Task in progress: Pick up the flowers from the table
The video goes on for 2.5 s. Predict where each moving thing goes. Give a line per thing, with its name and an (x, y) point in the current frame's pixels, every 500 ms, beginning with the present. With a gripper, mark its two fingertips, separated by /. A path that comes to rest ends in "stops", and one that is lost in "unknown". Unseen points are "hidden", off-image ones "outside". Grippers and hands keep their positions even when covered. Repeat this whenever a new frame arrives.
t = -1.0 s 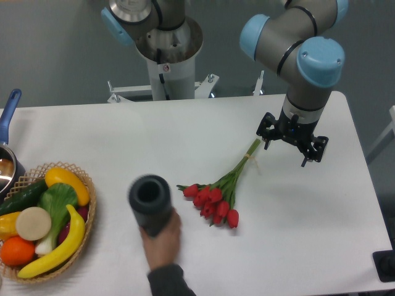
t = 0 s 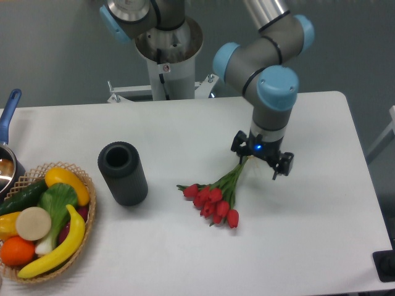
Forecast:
red tulip bouquet: (220, 191) (220, 191) (221, 190) (226, 190) (241, 194) (255, 194)
robot gripper: (241, 163)/(274, 179) (227, 165)/(258, 182) (224, 169)/(246, 181) (236, 174)/(243, 179) (250, 177)/(257, 181) (265, 176)/(273, 180)

